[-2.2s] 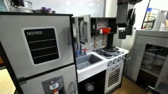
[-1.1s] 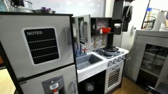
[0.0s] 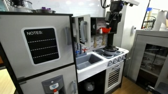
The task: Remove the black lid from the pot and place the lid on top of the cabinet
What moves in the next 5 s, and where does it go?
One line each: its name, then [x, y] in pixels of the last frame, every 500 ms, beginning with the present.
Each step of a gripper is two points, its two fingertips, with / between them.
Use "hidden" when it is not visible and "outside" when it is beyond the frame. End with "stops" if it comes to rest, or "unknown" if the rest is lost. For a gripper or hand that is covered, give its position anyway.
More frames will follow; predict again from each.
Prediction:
black robot gripper: [108, 28]/[115, 28] [112, 31]/[118, 31] [111, 31]/[118, 31] [111, 31]/[118, 31] [112, 31]/[119, 31] [114, 32]/[120, 32] [112, 35]/[118, 36] [110, 39]/[115, 40] [107, 44]/[112, 45] [107, 45]/[112, 46] [107, 46]/[112, 47]

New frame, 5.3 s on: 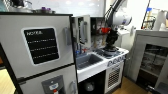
black pot lid: [111, 48] [111, 48] [111, 48] [111, 47] [112, 44] [115, 42] [119, 40] [122, 40] [122, 39] [122, 34] [122, 31]
black robot gripper: [107, 46]/[112, 47] [108, 46]/[111, 47] [109, 46]/[111, 47] [109, 45]/[111, 46] [110, 42]/[112, 43] [113, 40]/[115, 40] [116, 38]/[119, 39] [119, 38]/[121, 38] [119, 36]/[122, 37] [119, 31]/[122, 32] [119, 28]/[122, 29]

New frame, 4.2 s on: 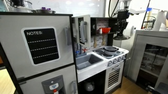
black pot lid: [122, 37] [122, 32] [123, 30] [124, 29] [124, 27] [119, 21] [115, 15] [111, 11] [107, 11] [104, 11] [101, 12]
black robot gripper: [119, 35]/[122, 35] [118, 29]/[122, 30] [119, 28]/[123, 28] [120, 26]/[124, 27] [121, 24]/[124, 25] [116, 19]/[120, 19] [112, 13]/[115, 13] [108, 9]/[111, 9] [105, 9]/[108, 8] [101, 9]/[104, 9] [98, 10]/[101, 10]

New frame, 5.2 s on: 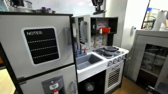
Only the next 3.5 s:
black pot lid: [100, 12] [98, 16] stops
black robot gripper: [97, 10]/[100, 10] [95, 14]/[98, 14] [95, 15]/[98, 14] [96, 9]/[101, 10] [97, 4]/[105, 5] outside outside [140, 35]/[148, 36]

